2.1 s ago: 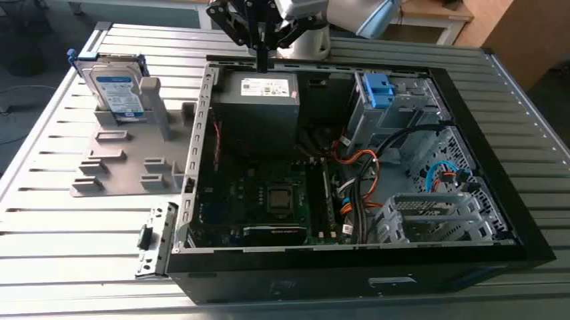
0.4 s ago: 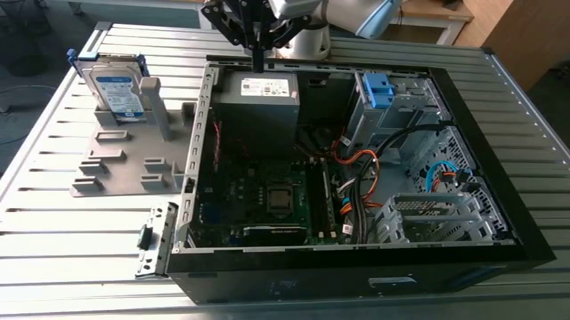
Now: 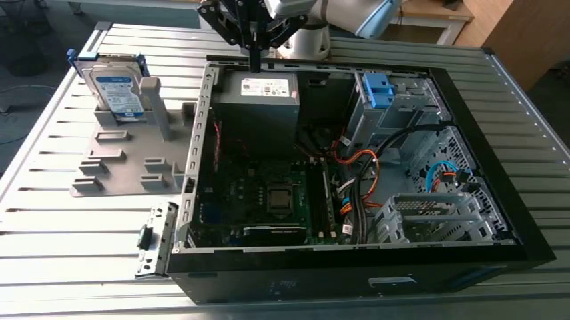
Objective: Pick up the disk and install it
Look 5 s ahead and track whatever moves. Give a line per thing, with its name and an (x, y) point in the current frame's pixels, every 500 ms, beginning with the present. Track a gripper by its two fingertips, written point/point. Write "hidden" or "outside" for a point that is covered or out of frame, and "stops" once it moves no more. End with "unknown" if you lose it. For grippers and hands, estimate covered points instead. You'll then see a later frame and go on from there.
gripper: (256, 68)/(256, 68) (253, 68)/(252, 68) (250, 68)/(250, 68) (248, 68)/(248, 68) (246, 68)/(246, 68) (243, 68)/(243, 68) (241, 68)/(240, 68) (239, 68)/(238, 68) (237, 68)/(237, 68) stops

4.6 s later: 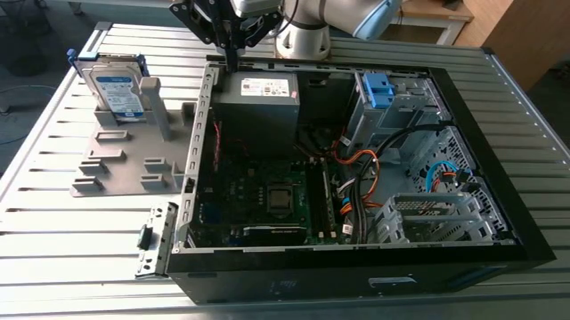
gripper: (235, 67)/(234, 67) (233, 67)/(233, 67) (232, 67)/(232, 67) (231, 67)/(231, 67) (231, 67)/(230, 67) (230, 67)/(229, 67) (228, 67)/(227, 67) (225, 67)/(224, 67) (222, 67)/(222, 67) stops

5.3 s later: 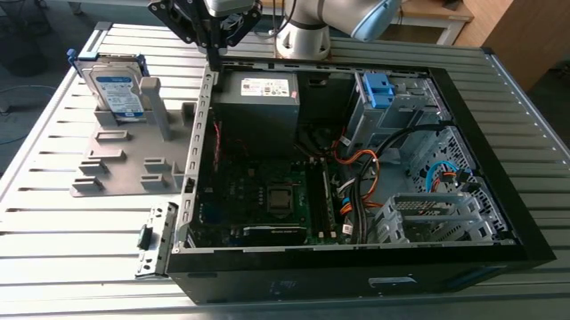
gripper: (218, 67)/(217, 67) (216, 67)/(216, 67) (215, 67)/(215, 67) (214, 67)/(213, 67) (212, 67)/(212, 67) (210, 67)/(210, 67) (209, 67)/(208, 67) (207, 67)/(207, 67) stops

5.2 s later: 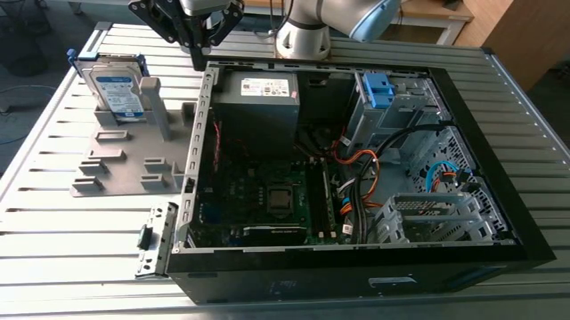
gripper: (202, 67)/(202, 67) (201, 67)/(200, 67) (199, 67)/(199, 66) (198, 66)/(197, 66) (196, 66)/(195, 66) (194, 66)/(193, 66) (192, 66)/(191, 66) (190, 66)/(190, 66) (188, 66)/(188, 66) stops

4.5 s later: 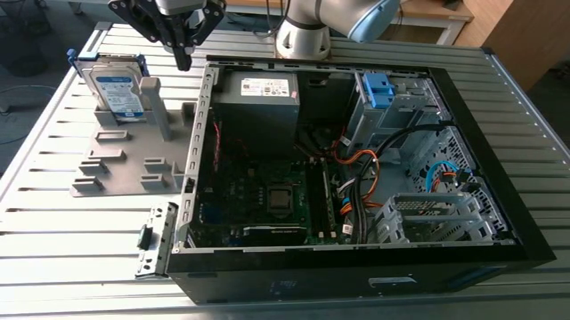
gripper: (187, 66)/(186, 66) (185, 66)/(185, 66) (184, 66)/(183, 66) (182, 66)/(181, 66) (180, 66)/(180, 66) (178, 66)/(178, 66) (176, 66)/(176, 66) (175, 66)/(174, 66) stops

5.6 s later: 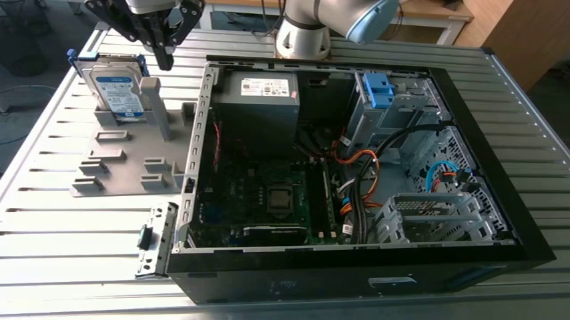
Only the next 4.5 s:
gripper: (169, 66)/(168, 66) (167, 66)/(167, 66) (166, 66)/(165, 66) (164, 66)/(163, 66) (160, 66)/(160, 66) (156, 66)/(156, 66) (153, 67)/(152, 67) (149, 67)/(149, 67) stops

